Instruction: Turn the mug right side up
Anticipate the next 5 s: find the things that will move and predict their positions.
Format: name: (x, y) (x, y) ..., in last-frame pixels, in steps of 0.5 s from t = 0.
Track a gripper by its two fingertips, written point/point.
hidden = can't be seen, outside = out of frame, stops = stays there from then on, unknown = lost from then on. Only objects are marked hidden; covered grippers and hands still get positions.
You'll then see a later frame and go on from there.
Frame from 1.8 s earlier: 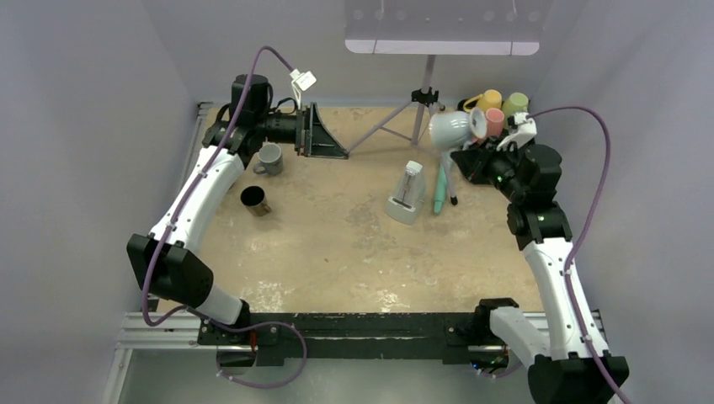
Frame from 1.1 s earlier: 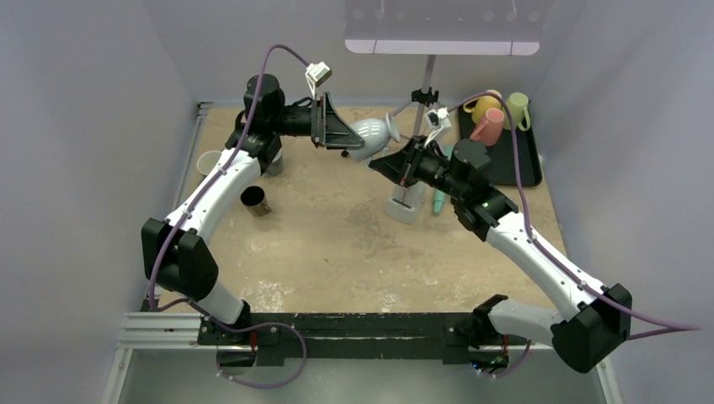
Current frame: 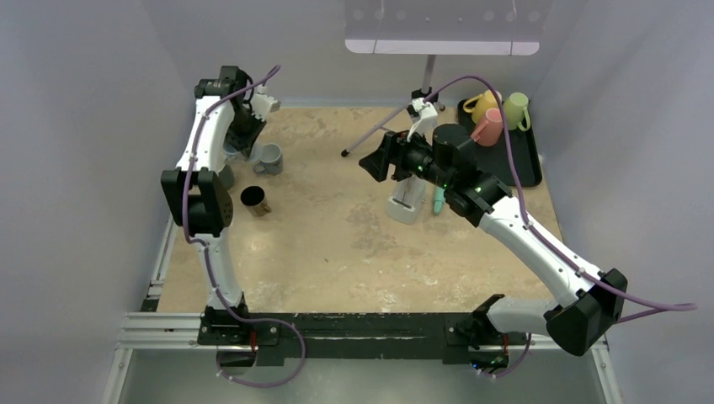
pink mug: (489, 126) (489, 126) (489, 126) (489, 126) hidden (489, 126) (489, 128) (489, 129) hidden (505, 132) (506, 137)
robot's left gripper: (246, 154)/(249, 155) (245, 152)/(247, 154) (242, 161)/(245, 163) (237, 152)/(248, 162) (231, 128)/(249, 140) (236, 133)/(263, 146) (240, 148)/(266, 160) (238, 145)/(265, 157) stops
robot's right gripper: (360, 161)/(380, 155) (363, 163)/(384, 156) (365, 163)/(387, 156) (366, 161)/(388, 154) (423, 141)/(448, 144) (476, 129)/(498, 142) (465, 129)/(482, 138) (493, 138)/(503, 144) (494, 148)/(498, 150) (501, 129)/(513, 135) (502, 139)/(504, 140)

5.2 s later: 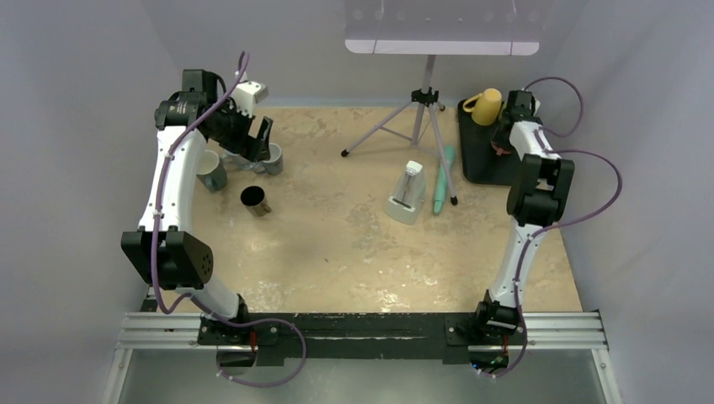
pink mug: (507, 140) (522, 124) (443, 131) (364, 133) (328, 127) (251, 162) (202, 211) stops
robot's left gripper: (243, 142)/(269, 156) (284, 147)/(305, 159) (337, 148)/(344, 148) (347, 143)/(346, 139) (338, 129)/(338, 129) (246, 166)/(249, 168) (207, 216)/(210, 217) (214, 210)/(220, 214) (212, 186)/(227, 195) (220, 171)/(237, 183) (211, 172)/(229, 184)
robot's right gripper: (502, 146)/(505, 147) (514, 143)/(517, 145) (422, 161)/(425, 161) (359, 159)/(361, 158) (336, 149)/(344, 149) (345, 150)/(371, 145) (350, 149)/(378, 143) (361, 147)/(392, 143) (479, 136)/(512, 145) (503, 136)/(531, 138) (504, 129)/(532, 126)

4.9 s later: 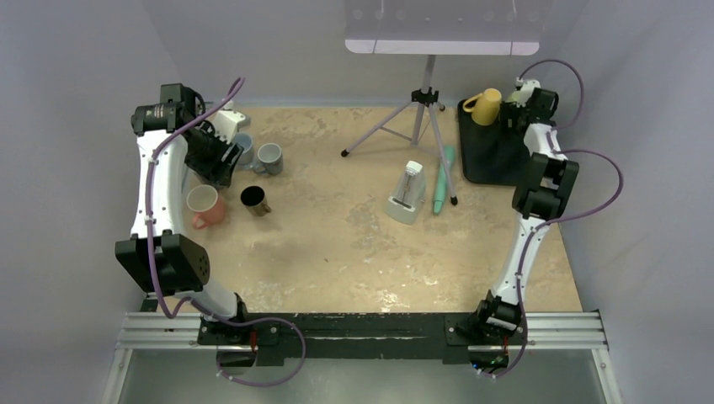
light green mug: (517, 110) (515, 110) (512, 110) (512, 110) (510, 110) (510, 110) (506, 119) (504, 129) (498, 136) (491, 137) (491, 137)
robot's right gripper: (505, 128)/(533, 125) (512, 120)/(541, 112) (518, 118)/(546, 108) (497, 125)/(522, 113) (505, 115)/(531, 107) (517, 118)/(531, 113) (514, 121)/(519, 120) (515, 123)/(516, 123) (502, 152)/(503, 152) (488, 161)/(497, 162) (489, 160)/(499, 160)

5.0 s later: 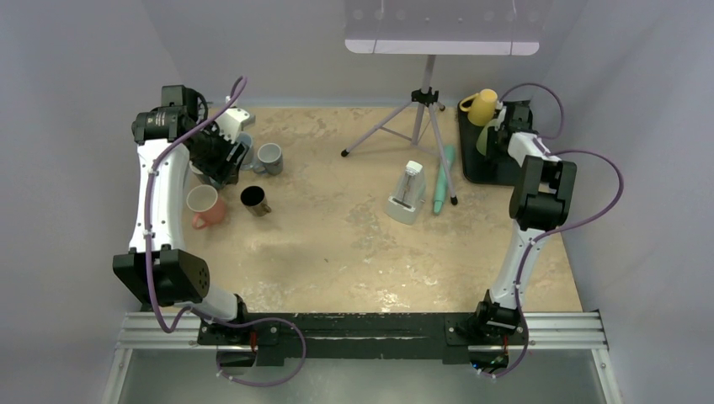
light green mug: (491, 137) (497, 129) (494, 114) (425, 142) (379, 144) (331, 163) (294, 190) (292, 193) stops
robot's left gripper: (219, 167)/(237, 180) (227, 164)/(248, 178) (302, 154)/(317, 165) (352, 152)/(357, 151) (366, 141)/(366, 139) (350, 136)/(351, 137) (294, 204)/(296, 206) (293, 206)/(295, 208) (293, 199)/(299, 210) (289, 185)/(299, 198) (283, 180)/(294, 192)
robot's right gripper: (490, 159)/(499, 160) (503, 161)/(507, 162) (480, 143)/(483, 143) (412, 167)/(414, 166) (367, 170)/(369, 169) (350, 164)/(365, 157) (400, 143)/(431, 141) (466, 143)/(495, 151) (489, 92)/(514, 105) (484, 84)/(503, 99) (490, 102)/(506, 116)

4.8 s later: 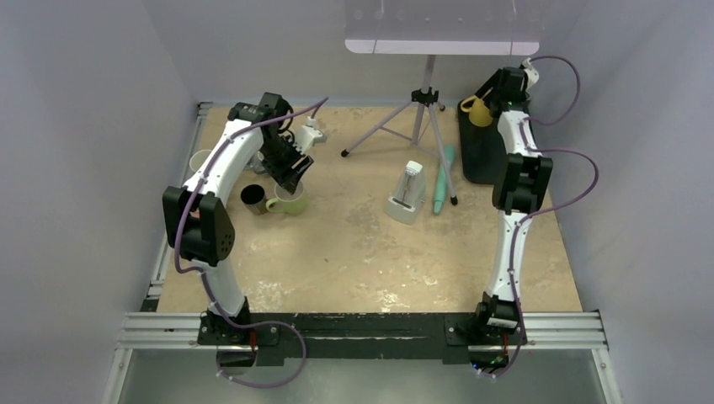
yellow mug: (481, 109) (509, 126) (512, 130) (511, 130) (513, 129) (514, 133) (508, 138) (468, 152) (408, 165) (378, 156) (315, 174)
robot's left gripper: (284, 180)/(294, 192) (283, 180)/(294, 192) (284, 180)/(295, 192) (286, 180)/(296, 192) (286, 180)/(296, 192) (284, 179)/(294, 192) (297, 165)/(311, 179) (343, 160)/(350, 162) (368, 161)/(369, 157) (369, 161)/(369, 160) (327, 160)/(328, 161)
robot's right gripper: (483, 94)/(499, 108) (513, 122)/(534, 134) (514, 119)/(541, 131) (501, 131)/(519, 147) (509, 143)/(524, 154) (515, 141)/(517, 142) (521, 144)/(524, 146) (451, 181)/(454, 182) (404, 188)/(406, 188) (368, 179)/(369, 179) (361, 172)/(382, 167)

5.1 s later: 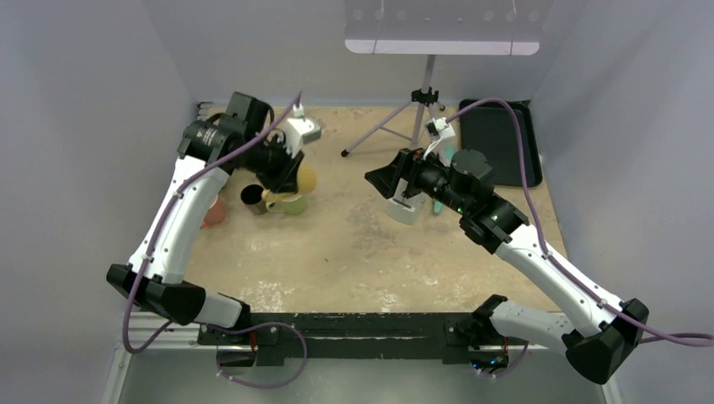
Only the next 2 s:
yellow mug: (293, 182) (237, 243) stops
robot's left gripper: (296, 187)/(298, 189) (240, 252)/(242, 255) (245, 241)/(255, 258) (198, 195)/(240, 208) (206, 212)/(243, 212)
robot's right gripper: (366, 174)/(388, 167) (370, 176)/(396, 167) (382, 171)/(411, 164) (467, 167)/(504, 172) (475, 195)/(509, 204)

